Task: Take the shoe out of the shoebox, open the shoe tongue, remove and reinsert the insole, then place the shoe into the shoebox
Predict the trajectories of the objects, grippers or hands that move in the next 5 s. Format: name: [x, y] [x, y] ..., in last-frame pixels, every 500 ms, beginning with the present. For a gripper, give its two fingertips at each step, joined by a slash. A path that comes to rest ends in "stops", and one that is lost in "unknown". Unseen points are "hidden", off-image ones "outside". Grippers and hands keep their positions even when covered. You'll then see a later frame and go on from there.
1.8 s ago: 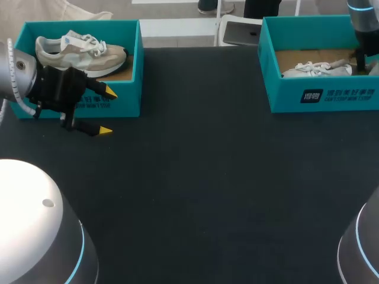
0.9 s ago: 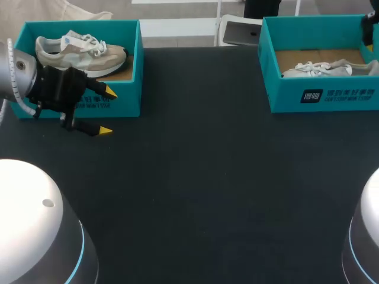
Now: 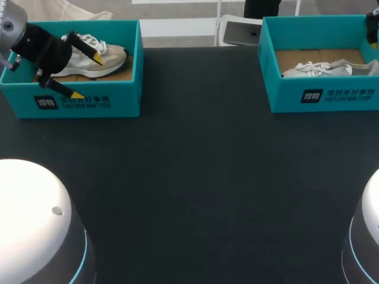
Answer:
beige and white sneaker: [81, 57] [81, 57] [81, 57] [81, 57] [81, 57] [81, 57] [81, 57] [82, 56] [82, 56] [78, 45] [64, 17]
robot's left gripper: [100, 69]/[84, 98] [103, 73]/[77, 92] [78, 63]/[46, 67] [60, 48]/[32, 47] [60, 41]/[31, 41] [45, 33]/[25, 31] [39, 37]/[30, 36] [46, 46]/[35, 44] [45, 54]/[39, 53] [41, 47]/[37, 47] [23, 17]/[19, 17]

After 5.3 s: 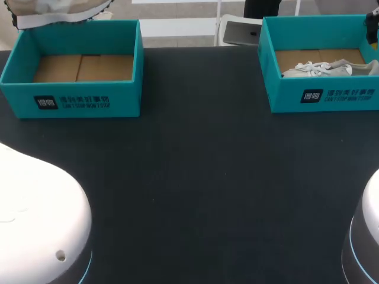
beige and white sneaker: [57, 2] [47, 0] [72, 7] [121, 35] [153, 57] [179, 76] [193, 94] [216, 114] [226, 156] [220, 175] [216, 178]
robot's left gripper: outside outside [19, 2]/[15, 1] [64, 30]/[59, 29] [102, 56]/[97, 54] [127, 74]/[123, 72] [125, 79]/[120, 77] [152, 108]/[147, 106] [167, 145]/[163, 143] [166, 165]/[162, 163] [159, 177]/[155, 176]

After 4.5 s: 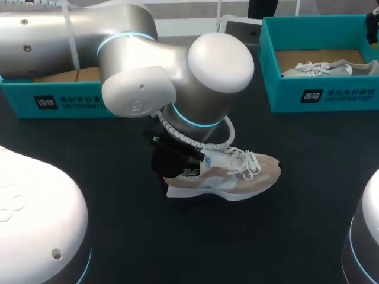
beige and white sneaker: [220, 175] [216, 178] [211, 181] stops
robot's left gripper: [166, 165]/[162, 163] [159, 177]/[155, 176] [172, 181]/[152, 173] [178, 165]/[143, 163] [161, 159]/[125, 165] [148, 152]/[116, 169] [131, 147]/[107, 175] [108, 164]/[95, 196] [99, 173]/[95, 204] [100, 177]/[95, 208] [101, 175]/[98, 206]

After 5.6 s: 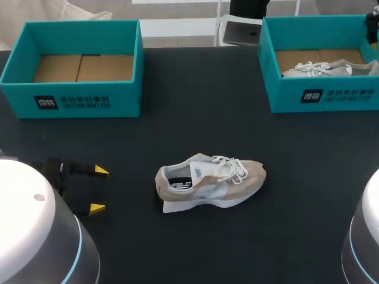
beige and white sneaker: [210, 183] [210, 183] [210, 183] [210, 183] [210, 183] [210, 183] [210, 182] [210, 182] [203, 182] [198, 181] [198, 181]
robot's left gripper: [107, 179]/[105, 208] [116, 178]/[116, 206] [137, 185]/[141, 214] [153, 182]/[160, 211] [157, 180]/[165, 207] [162, 177]/[169, 204] [165, 176]/[172, 202] [168, 179]/[173, 200] [159, 175]/[162, 197] [157, 177]/[160, 199] [157, 177]/[160, 199]

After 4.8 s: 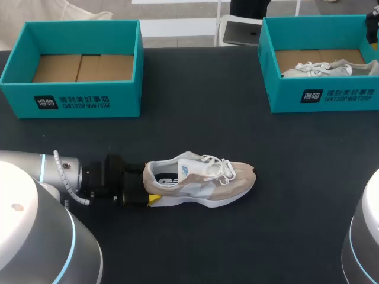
robot's right gripper: [376, 50]/outside [365, 54]/outside [313, 57]/[349, 52] [267, 89]/[303, 89] [256, 102]/[293, 103] [242, 115]/[279, 114] [205, 137]/[241, 138] [190, 153]/[226, 151] [175, 162]/[210, 158] [169, 176]/[202, 169] [179, 181]/[209, 172]

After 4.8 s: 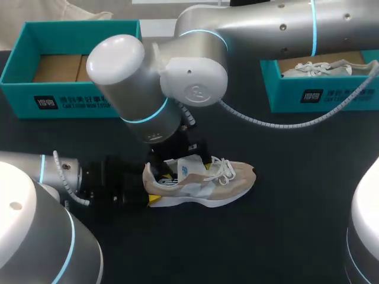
robot's right gripper: [174, 178]/[205, 170] [185, 182]/[214, 173] [195, 176]/[213, 169] [209, 169]/[210, 169] [236, 166]/[237, 166] [243, 176]/[260, 176] [237, 167]/[266, 165] [216, 137]/[250, 134] [180, 121]/[196, 114] [172, 129]/[172, 128] [173, 127]/[173, 127]

